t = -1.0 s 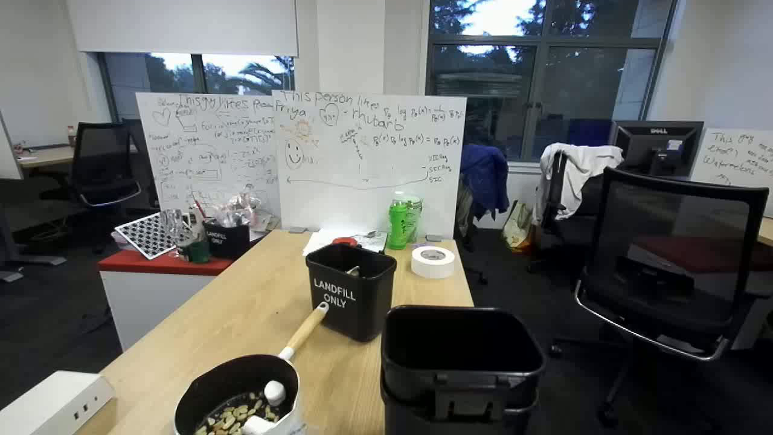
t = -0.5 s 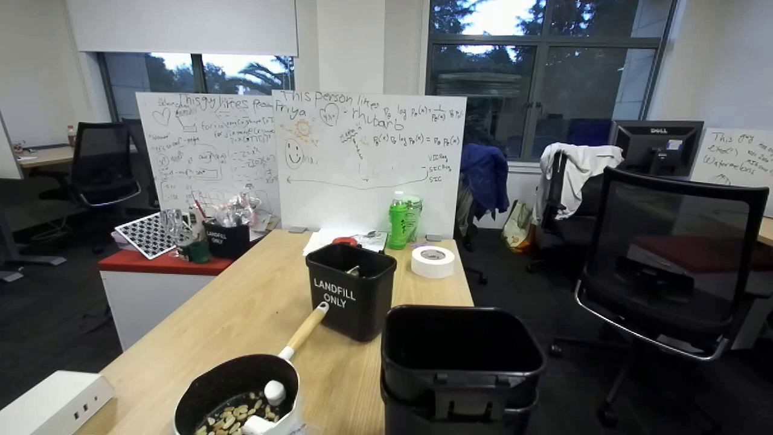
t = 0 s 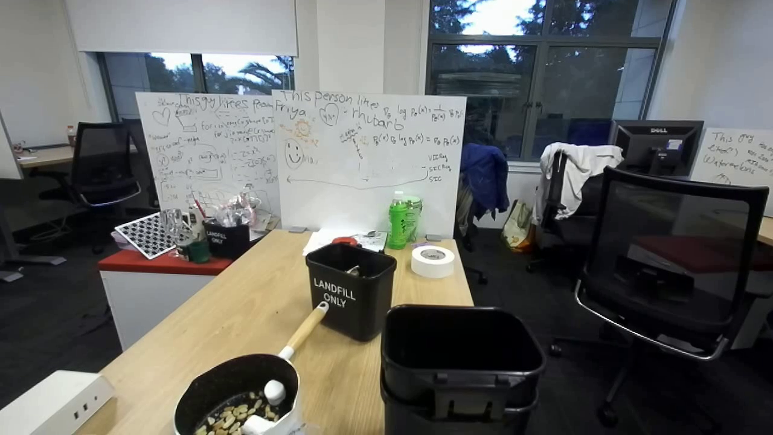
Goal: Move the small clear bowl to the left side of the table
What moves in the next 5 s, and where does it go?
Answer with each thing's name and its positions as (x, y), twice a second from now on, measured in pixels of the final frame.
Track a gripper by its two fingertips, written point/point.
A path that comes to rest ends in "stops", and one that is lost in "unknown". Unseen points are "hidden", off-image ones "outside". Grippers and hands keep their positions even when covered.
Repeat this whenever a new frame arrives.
gripper: outside outside outside outside outside outside outside outside outside outside/(59, 394) outside/(108, 390)

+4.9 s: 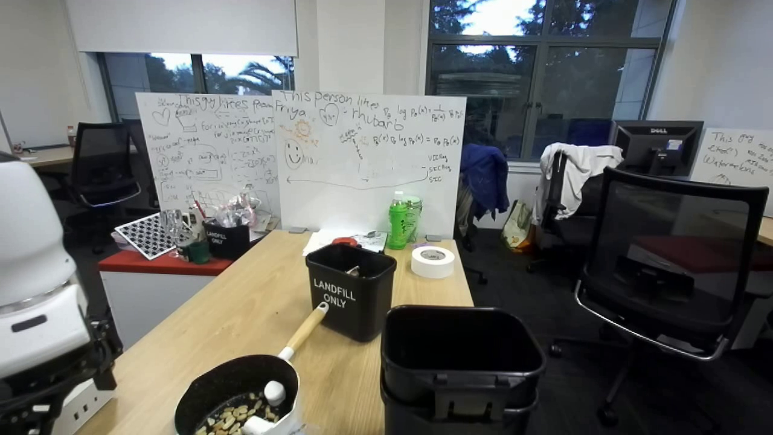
small clear plastic bowl: hidden hidden hidden hidden hidden hidden hidden (166, 327) (202, 331) (200, 335) (199, 337)
gripper: outside/(104, 389) outside/(120, 400) outside/(120, 418) outside outside (79, 371)/(83, 367) (117, 326)/(119, 323) (172, 308)/(173, 306) (203, 314)/(203, 313) (200, 319)/(200, 318) (193, 329)/(194, 317)

